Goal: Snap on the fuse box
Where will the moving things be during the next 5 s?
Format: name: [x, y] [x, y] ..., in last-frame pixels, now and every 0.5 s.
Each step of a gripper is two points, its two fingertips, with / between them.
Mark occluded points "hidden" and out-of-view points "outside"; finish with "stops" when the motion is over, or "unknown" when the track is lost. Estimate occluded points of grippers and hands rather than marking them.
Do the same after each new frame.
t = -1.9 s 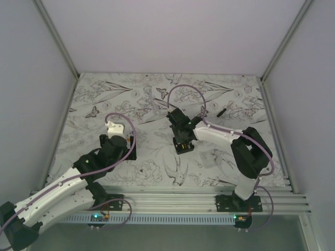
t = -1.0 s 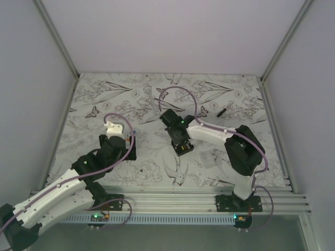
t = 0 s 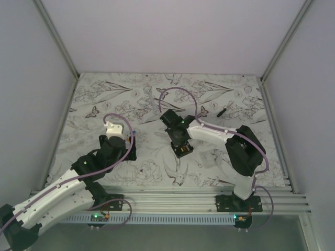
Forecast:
robot's left gripper: [115, 146]/[135, 148] [115, 146]/[135, 147] [115, 147]/[135, 148] [116, 148]/[135, 149] [116, 148]/[135, 148] [123, 142]/[135, 142] [125, 138]/[133, 138] [128, 138]/[134, 139] stops
robot's right gripper: [179, 145]/[179, 145] [178, 150]/[181, 148] [184, 142]/[189, 139] [195, 147]/[201, 146] [192, 151]/[198, 149] [192, 145]/[204, 141] [190, 143]/[206, 137] stops

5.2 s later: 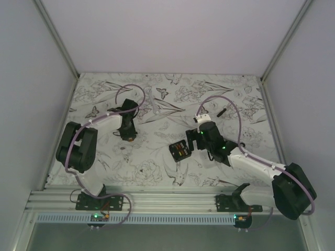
small orange fuse: [130, 139] [137, 139] [142, 140] [147, 138] hidden hidden hidden hidden [178, 148] hidden hidden
robot's left gripper: [130, 140]/[133, 139] [135, 138]/[138, 137] [140, 139]/[142, 136] [146, 137]/[147, 134] [147, 137]/[148, 134] [147, 136]/[149, 133] [145, 141]/[150, 131] [132, 144]/[146, 135] [116, 146]/[136, 142] [109, 148]/[128, 144] [106, 150]/[126, 144]
robot's right gripper: [189, 142]/[205, 136] [172, 143]/[186, 136] [155, 145]/[167, 138] [148, 139]/[156, 133] [147, 136]/[152, 133] [148, 135]/[148, 135] [150, 136]/[150, 136] [166, 135]/[166, 135] [175, 143]/[176, 143] [173, 146]/[173, 146] [174, 147]/[174, 147]

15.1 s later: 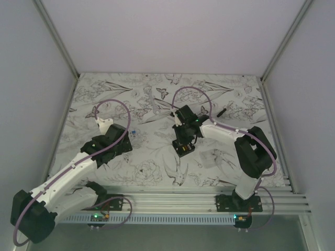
black fuse box: [184, 146] [182, 144] [182, 143] [182, 144] [182, 143] [181, 141] [178, 136] [180, 142] [181, 147] stops
robot's right gripper: [179, 145]/[179, 145] [177, 142]/[177, 142] [177, 145]/[180, 143] [177, 140]/[179, 139] [177, 141]/[178, 141] [176, 139]/[176, 139] [173, 135]/[173, 135] [172, 135]/[172, 135] [176, 147]/[176, 147] stops

